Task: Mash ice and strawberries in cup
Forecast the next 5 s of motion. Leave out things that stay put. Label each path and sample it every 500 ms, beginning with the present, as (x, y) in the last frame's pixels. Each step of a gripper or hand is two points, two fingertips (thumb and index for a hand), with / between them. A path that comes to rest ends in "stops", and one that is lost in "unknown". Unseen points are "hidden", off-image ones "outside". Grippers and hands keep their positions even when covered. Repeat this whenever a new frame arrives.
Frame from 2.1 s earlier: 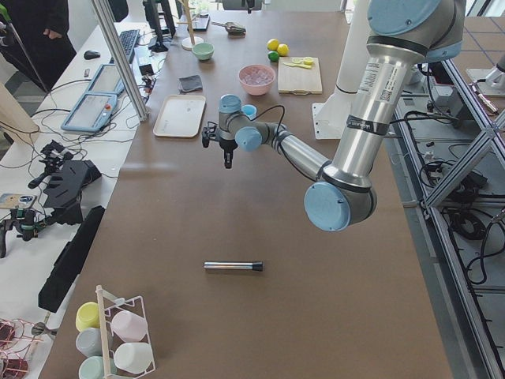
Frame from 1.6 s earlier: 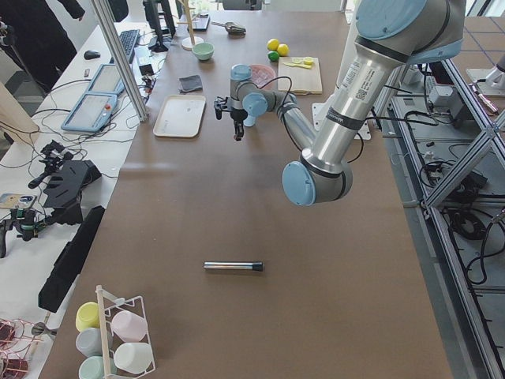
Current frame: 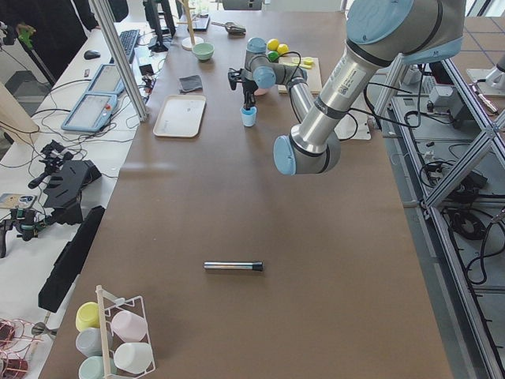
bystander's hand: (28, 30)/(33, 32) outside outside outside outside (92, 34)/(97, 34) outside outside outside outside outside
robot's left gripper: (248, 111)/(246, 106) (251, 111)/(249, 103) (250, 126)/(247, 112) (233, 163)/(233, 149) (217, 224)/(223, 205) (214, 270)/(218, 246) (221, 281)/(220, 256) (226, 283)/(224, 259) (224, 275)/(224, 252) (226, 276)/(227, 253) (231, 275)/(232, 254)

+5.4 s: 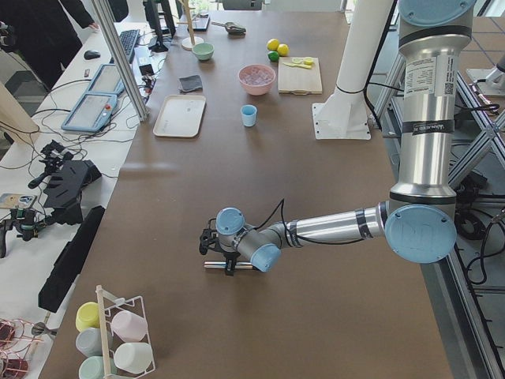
steel muddler with black tip: (234, 266) (232, 264) (231, 263) (220, 229) (206, 184) (203, 143) (213, 114) (225, 97) (237, 80) (237, 82) (235, 89)
robot's left gripper: (232, 271)/(235, 253) (230, 273)/(236, 257) (229, 268)/(231, 261) (217, 244)/(219, 237) (201, 189)/(204, 183) (196, 146)/(198, 140) (213, 112)/(216, 106) (234, 76)/(238, 71) (236, 75)/(240, 71) (231, 83)/(235, 79) (230, 90)/(234, 87)

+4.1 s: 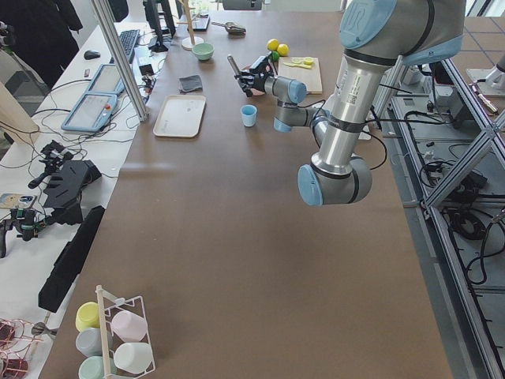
steel muddler with black tip: (240, 76) (237, 84) (236, 90) (240, 91) (241, 92) (242, 92) (242, 94) (243, 90) (241, 85) (236, 88) (233, 120)
robot's left gripper: (235, 77)/(239, 73) (230, 84)/(234, 80) (231, 91)/(235, 88) (236, 88)/(240, 85) (238, 95)/(241, 92) (237, 89)/(241, 85) (237, 89)/(241, 86) (239, 96)/(243, 92) (236, 85)/(239, 81) (230, 89)/(233, 83) (237, 124)/(238, 118)

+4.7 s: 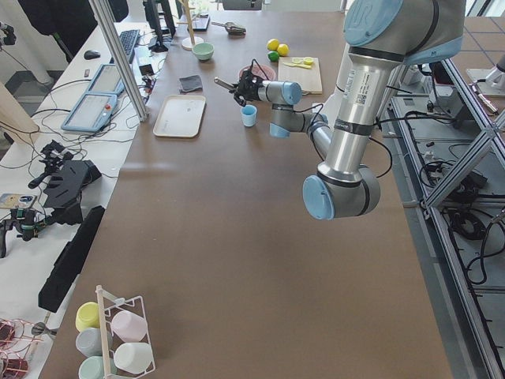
steel muddler with black tip: (234, 89) (233, 138) (232, 186) (231, 234) (236, 246) (241, 254) (244, 259) (245, 262) stops
robot's left gripper: (231, 93)/(232, 87) (240, 142)/(240, 136) (233, 184)/(232, 177) (228, 241)/(229, 234) (235, 261)/(235, 253) (239, 261)/(240, 253) (244, 266)/(245, 255) (244, 271)/(247, 247) (241, 263)/(245, 239) (231, 261)/(237, 234) (236, 274)/(240, 244)

